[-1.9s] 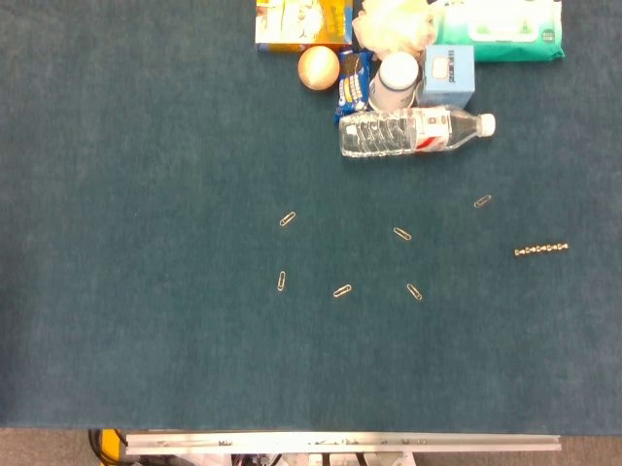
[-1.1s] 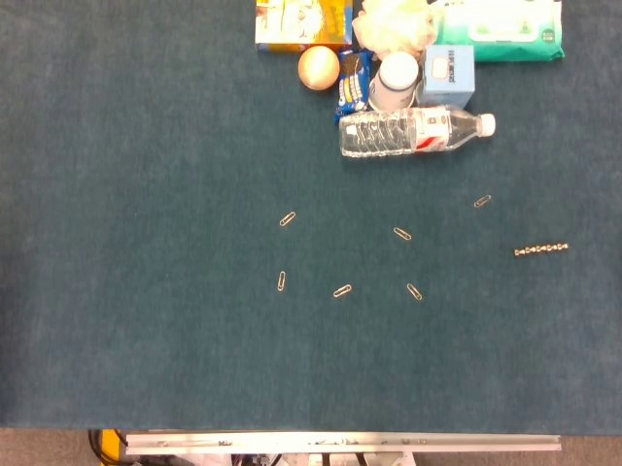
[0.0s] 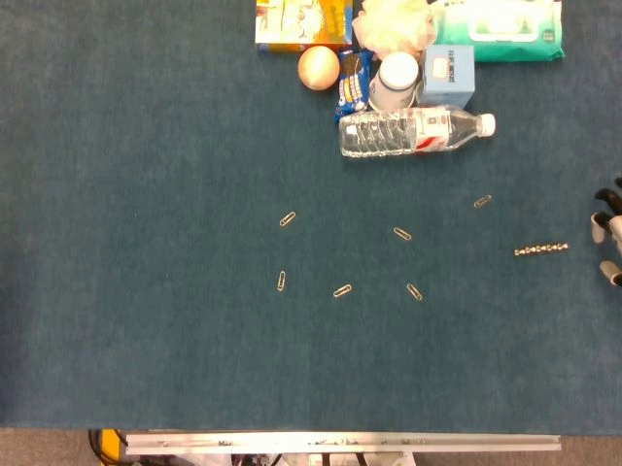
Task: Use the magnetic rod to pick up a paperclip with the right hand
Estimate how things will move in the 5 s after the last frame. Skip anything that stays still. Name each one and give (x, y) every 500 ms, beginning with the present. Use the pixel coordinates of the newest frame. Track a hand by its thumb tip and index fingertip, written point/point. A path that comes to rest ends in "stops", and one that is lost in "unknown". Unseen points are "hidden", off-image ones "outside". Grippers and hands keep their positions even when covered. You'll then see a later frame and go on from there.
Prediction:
beaded metal magnetic rod: (541, 249) (541, 249) (541, 249) (541, 249) (541, 249) (540, 249) (540, 249) (540, 249) (537, 245) (530, 237) (525, 223)
five-fingered robot hand: (604, 265)/(598, 239) (584, 260)/(577, 235) (574, 257)/(567, 232) (567, 256)/(560, 233) (562, 257)/(556, 237) (558, 252)/(554, 239) (558, 253)/(555, 241) (557, 252)/(555, 242) (556, 249)/(554, 238) (551, 241)/(549, 230) (546, 228)/(546, 217)

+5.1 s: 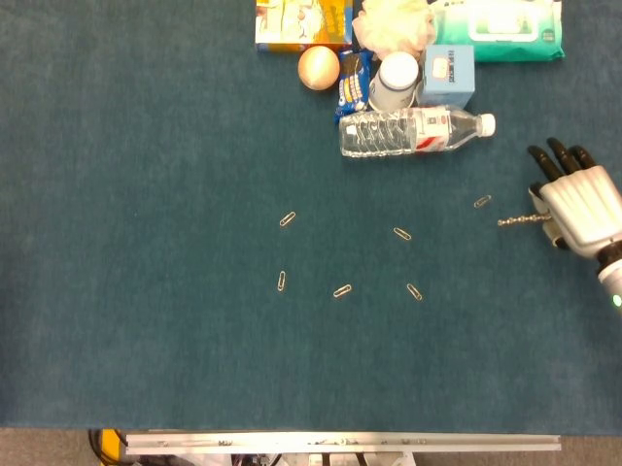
beaded metal magnetic rod: (525, 219) (517, 203) (508, 201) (494, 200) (463, 203) (439, 217) (431, 228) (430, 231) (463, 222) (522, 225) (563, 240)
dull metal paperclip: (482, 201) (482, 201) (483, 200) (471, 198) (440, 202) (415, 217) (406, 227) (405, 229) (440, 219) (499, 219) (539, 238)
shiny metal paperclip: (402, 234) (402, 234) (402, 234) (402, 234) (402, 234) (402, 234) (402, 234) (402, 234) (436, 223) (494, 223) (536, 241)
five-fingered robot hand: (546, 224)/(545, 213) (536, 208)/(534, 196) (527, 206)/(525, 194) (512, 205)/(510, 194) (480, 207)/(476, 196) (453, 220)/(449, 209) (442, 231)/(438, 220) (440, 234)/(437, 223) (478, 226)/(474, 215) (540, 233)/(537, 220) (578, 245)/(565, 209)

